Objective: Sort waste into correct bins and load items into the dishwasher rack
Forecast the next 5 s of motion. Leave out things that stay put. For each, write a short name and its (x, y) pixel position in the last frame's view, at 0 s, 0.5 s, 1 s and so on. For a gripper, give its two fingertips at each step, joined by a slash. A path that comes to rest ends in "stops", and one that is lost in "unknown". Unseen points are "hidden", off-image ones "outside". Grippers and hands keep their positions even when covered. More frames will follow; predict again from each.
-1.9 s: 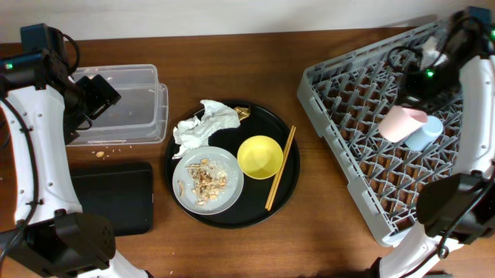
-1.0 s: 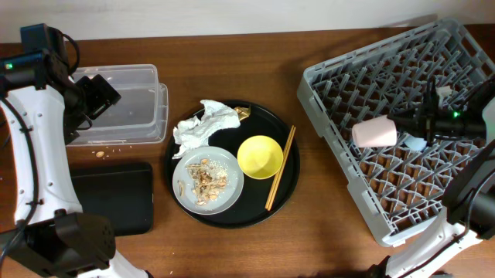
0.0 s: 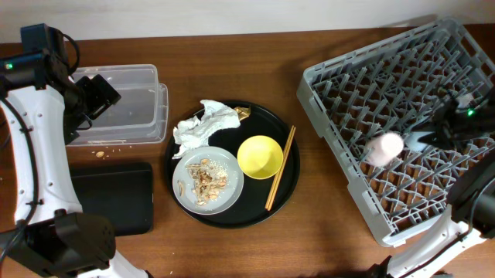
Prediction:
pink cup: (384, 148) (385, 143) (385, 142) (385, 142) (376, 144) (363, 146) (365, 142) (369, 138) stops
light blue cup: (424, 134) (424, 134) (424, 134) (424, 134) (416, 141) (404, 152) (405, 147) (409, 139) stops
grey dishwasher rack: (415, 130) (415, 130) (415, 130) (415, 130) (411, 137) (406, 148) (407, 143) (409, 134) (408, 134) stops
robot's right gripper: (413, 129)/(418, 138) (379, 99)/(404, 107) (317, 128)/(335, 123) (322, 133)/(340, 128) (324, 122)/(328, 122) (316, 106)/(318, 107) (317, 108)/(319, 107) (316, 101)/(320, 100) (310, 80)/(340, 76) (269, 80)/(310, 73) (234, 134)/(269, 127)

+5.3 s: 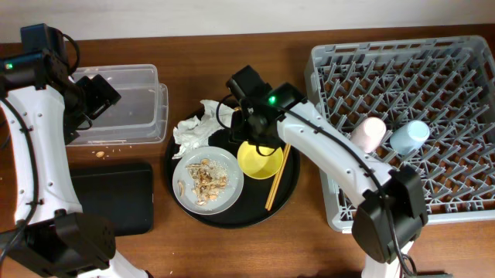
yellow bowl: (260, 157) (260, 157) (260, 157) (259, 154) (287, 153) (323, 153) (352, 153) (361, 157) (374, 163) (384, 180) (387, 186)
wooden chopstick: (279, 167) (279, 167) (279, 167) (281, 166) (275, 163) (267, 160) (260, 157) stops
robot's right gripper: (237, 136)/(262, 140) (232, 146)/(253, 154) (238, 151)/(250, 156) (242, 149)/(242, 150) (268, 114)/(268, 114) (364, 104)/(364, 104) (345, 149)/(345, 149) (355, 146)/(355, 146) (380, 149)/(380, 151) (400, 145)/(412, 169) (416, 158)/(416, 158)

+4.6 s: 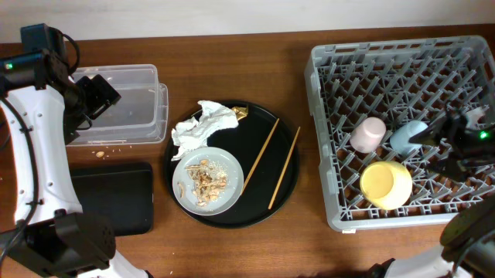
wooden chopstick: (285, 168) (285, 168) (285, 168) (285, 168) (285, 168) (285, 168) (285, 168) (295, 154) (321, 120) (346, 86) (329, 104)
robot's right gripper: (410, 141)/(426, 166) (403, 167)/(403, 167) (398, 186)/(398, 186) (368, 136)/(395, 149) (287, 139)/(313, 145) (275, 155)/(295, 159) (278, 161)/(294, 165) (280, 167)/(284, 168) (318, 116)/(318, 116) (344, 81)/(345, 81) (326, 101)/(349, 102)

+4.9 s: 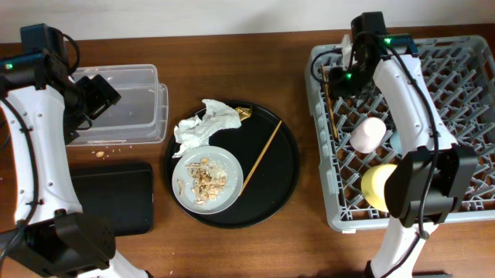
wooden chopstick: (260, 158) (260, 158) (260, 158) (260, 158) (257, 158) (256, 158) (255, 158) (255, 158) (253, 159) (257, 164) (339, 89)
robot's right gripper: (328, 96)/(348, 96) (280, 109)/(308, 114) (257, 140)/(280, 147) (250, 155)/(269, 161) (253, 158)/(262, 161) (277, 127)/(278, 127) (279, 100)/(287, 102) (259, 150)/(263, 151) (254, 154)/(257, 155) (260, 158)/(260, 159) (341, 71)/(341, 71)

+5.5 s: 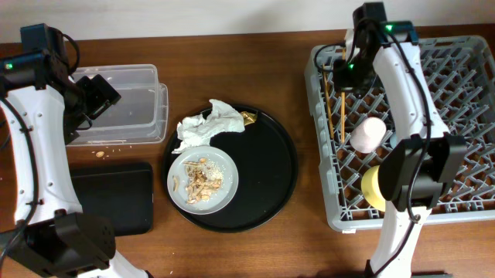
wooden chopstick: (343, 96) (338, 98) (333, 101) (328, 103) stops
light grey plate: (203, 180) (203, 180) (203, 180) (203, 180) (203, 180) (203, 180) (203, 180) (203, 180) (203, 181) (201, 180) (187, 178)
food scraps: (200, 181) (200, 181) (200, 181) (200, 181) (200, 181) (200, 181) (200, 181) (200, 181) (200, 181) (199, 181) (185, 181)
robot's left gripper: (81, 133)/(114, 103) (81, 133)/(114, 103) (81, 133)/(114, 103) (81, 133)/(114, 103) (113, 141)/(145, 112) (212, 162)/(253, 159) (230, 187)/(258, 183) (235, 182)/(252, 180) (238, 182)/(241, 182) (237, 182)/(237, 182) (226, 169)/(226, 169)
robot's right gripper: (342, 90)/(343, 90) (320, 103)/(346, 103) (255, 103)/(294, 101) (359, 72)/(401, 89) (407, 70)/(446, 94) stops

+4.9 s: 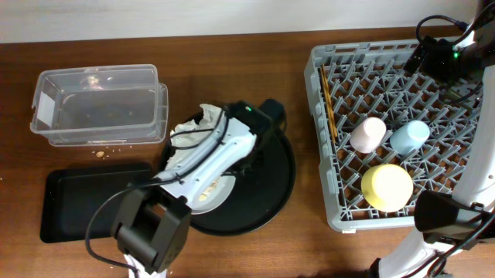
light grey plate: (200, 179) (138, 175) (101, 175) (100, 180) (97, 181) (91, 174) (88, 171) (131, 177) (211, 180) (232, 187) (237, 192)
food scraps: (197, 181) (136, 181) (97, 186) (97, 196) (96, 205) stops
robot's left gripper: (236, 172)/(236, 172) (170, 149)/(170, 149) (127, 141)/(127, 141) (106, 147)/(106, 147) (89, 154)/(89, 154) (71, 152)/(71, 152) (68, 152)/(68, 152) (123, 148)/(123, 148) (257, 166)/(257, 166) (267, 185)/(269, 185) (234, 123)/(272, 121)

